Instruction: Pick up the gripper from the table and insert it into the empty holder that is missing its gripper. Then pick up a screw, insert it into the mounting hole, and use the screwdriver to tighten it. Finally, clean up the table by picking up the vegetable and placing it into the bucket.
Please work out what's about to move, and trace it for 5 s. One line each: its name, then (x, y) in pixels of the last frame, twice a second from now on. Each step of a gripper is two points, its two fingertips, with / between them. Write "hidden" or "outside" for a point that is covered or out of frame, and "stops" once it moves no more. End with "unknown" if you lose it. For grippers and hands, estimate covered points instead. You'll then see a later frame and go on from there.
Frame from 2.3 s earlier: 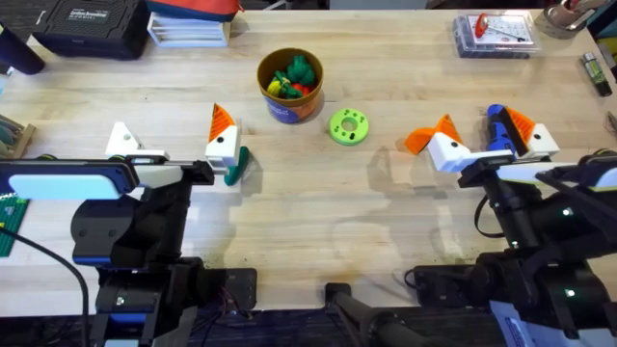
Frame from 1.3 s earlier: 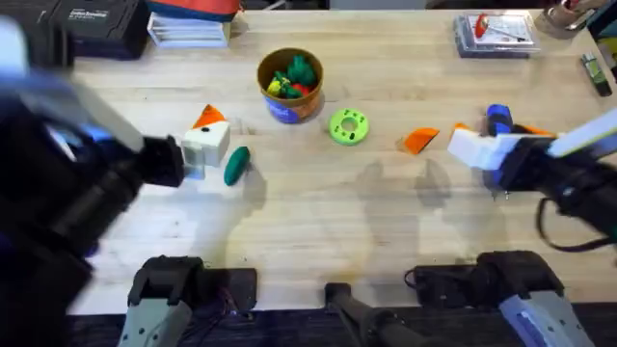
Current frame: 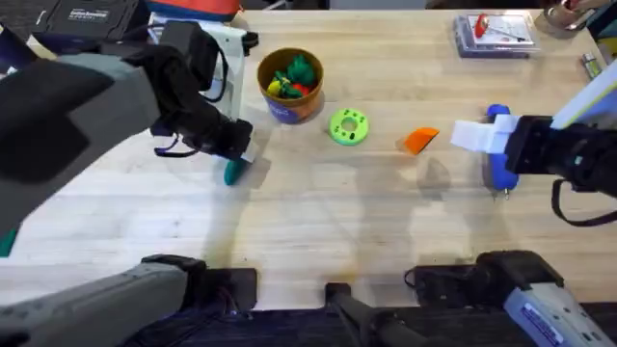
left gripper: (226, 119)/(253, 160) (214, 69)/(299, 125) (199, 38)/(311, 116) (218, 82)/(314, 142) (238, 120)/(318, 168) (253, 129)/(326, 186) (254, 129)/(327, 186) stops
right gripper: (461, 138)/(503, 120) (459, 149)/(501, 132) (456, 177)/(497, 163) (456, 177)/(497, 163) (456, 177)/(497, 163) (456, 177)/(497, 163) (456, 177)/(497, 163) (453, 167)/(494, 150) (436, 153)/(469, 133) (417, 144)/(443, 120) (410, 150)/(428, 128)

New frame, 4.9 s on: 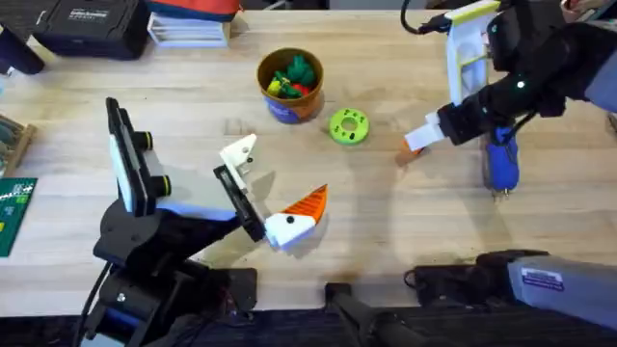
orange gripper finger: (420, 140) (419, 141) (410, 119) (360, 125) (309, 138) (276, 145) (266, 147) (255, 141) (256, 140) (249, 141) (246, 140)
left gripper: (255, 134)/(327, 184) (255, 134)/(327, 184) (255, 134)/(327, 184) (255, 134)/(327, 184) (254, 134)/(326, 183) (252, 133)/(325, 182) (248, 132)/(322, 176) (236, 128)/(313, 163) (239, 129)/(316, 166) (234, 128)/(311, 160) (231, 127)/(309, 157)
right gripper: (408, 151)/(429, 126) (417, 144)/(423, 137) (409, 119)/(414, 120) (362, 120)/(365, 130) (315, 129)/(317, 144) (285, 132)/(287, 148) (274, 135)/(277, 151) (258, 130)/(264, 145) (256, 128)/(262, 144) (246, 130)/(253, 147) (241, 130)/(249, 147)

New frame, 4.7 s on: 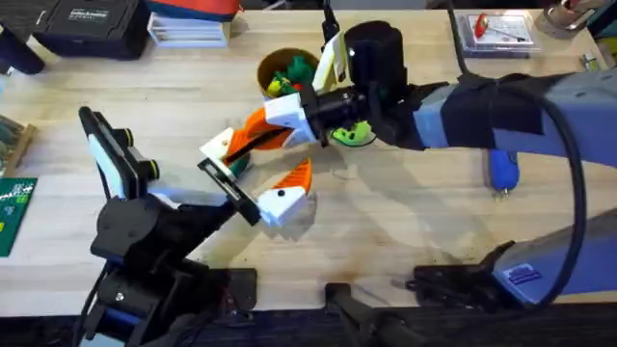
orange gripper finger: (247, 141) (245, 140) (251, 141) (251, 141) (251, 141) (257, 148) (262, 153) stops
left gripper: (231, 127)/(309, 157) (230, 126)/(309, 156) (236, 127)/(314, 163) (237, 128)/(315, 164) (236, 128)/(315, 163) (269, 136)/(321, 174) (291, 143)/(326, 183) stops
right gripper: (242, 130)/(250, 147) (240, 129)/(248, 147) (245, 129)/(253, 147) (245, 129)/(253, 147) (243, 128)/(251, 146) (241, 132)/(255, 152) (259, 117)/(279, 140) (292, 88)/(314, 114) (326, 108)/(346, 108) (341, 136)/(356, 120) (345, 139)/(354, 129)

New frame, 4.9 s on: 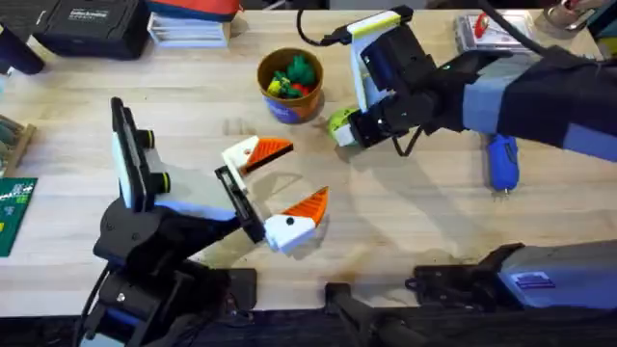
right gripper: (344, 139)/(354, 128) (348, 139)/(354, 133) (348, 137)/(354, 132) (349, 122)/(354, 117) (323, 103)/(328, 99) (266, 120)/(271, 116) (242, 141)/(247, 138) (243, 147)/(248, 144) stops

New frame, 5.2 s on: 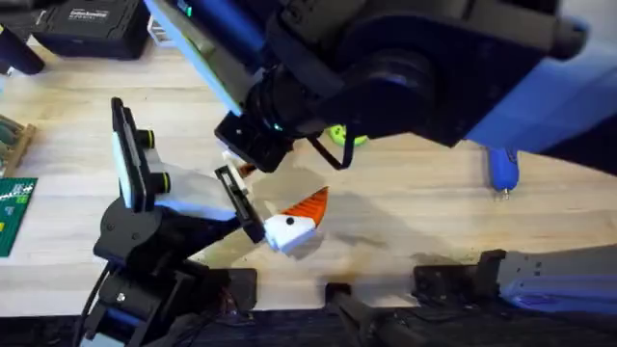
orange gripper finger: (264, 153) (264, 153) (264, 154) (264, 155) hidden (264, 154) (264, 154) (263, 154) (267, 157) (278, 165) (278, 165)
small black screw: hidden hidden hidden hidden hidden hidden (245, 147) (244, 147) (247, 154) (257, 169) (257, 169)
left gripper: (293, 146)/(328, 186) (293, 146)/(328, 186) (293, 146)/(328, 186) (294, 147)/(329, 188) (293, 147)/(328, 187) (293, 146)/(328, 186) (293, 146)/(328, 186) (292, 146)/(324, 181) (294, 149)/(315, 168) (303, 156)/(305, 158) (303, 156)/(305, 158)
right gripper: (242, 147)/(247, 143) (243, 148)/(248, 144) (244, 150)/(249, 146) (243, 150)/(248, 146) (237, 161)/(256, 140) (243, 145)/(267, 107) (322, 138)/(362, 102) (354, 194)/(388, 143) (349, 219)/(372, 157) (341, 213)/(364, 156) (402, 145)/(449, 122)

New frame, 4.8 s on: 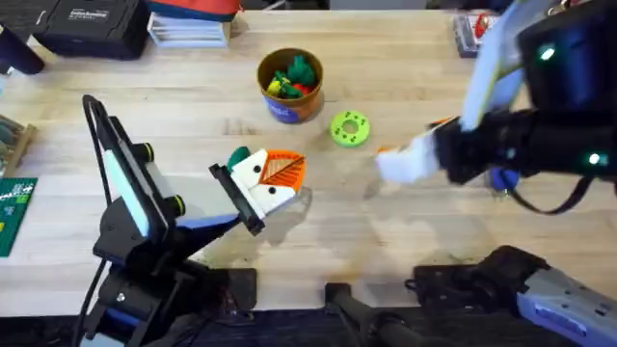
blue electric screwdriver: (502, 149) (502, 149) (500, 149) (495, 150) (476, 140) (437, 110) (398, 81) (352, 66) (296, 72) (259, 75) (252, 78)
right gripper: (377, 150)/(428, 125) (441, 138)/(479, 117) (473, 133)/(506, 116) (466, 136)/(497, 124) (457, 118)/(480, 112) (420, 77)/(442, 75) (383, 36)/(404, 38) (336, 24)/(362, 21) (273, 55)/(314, 34) (231, 77)/(281, 44) (226, 81)/(273, 49)

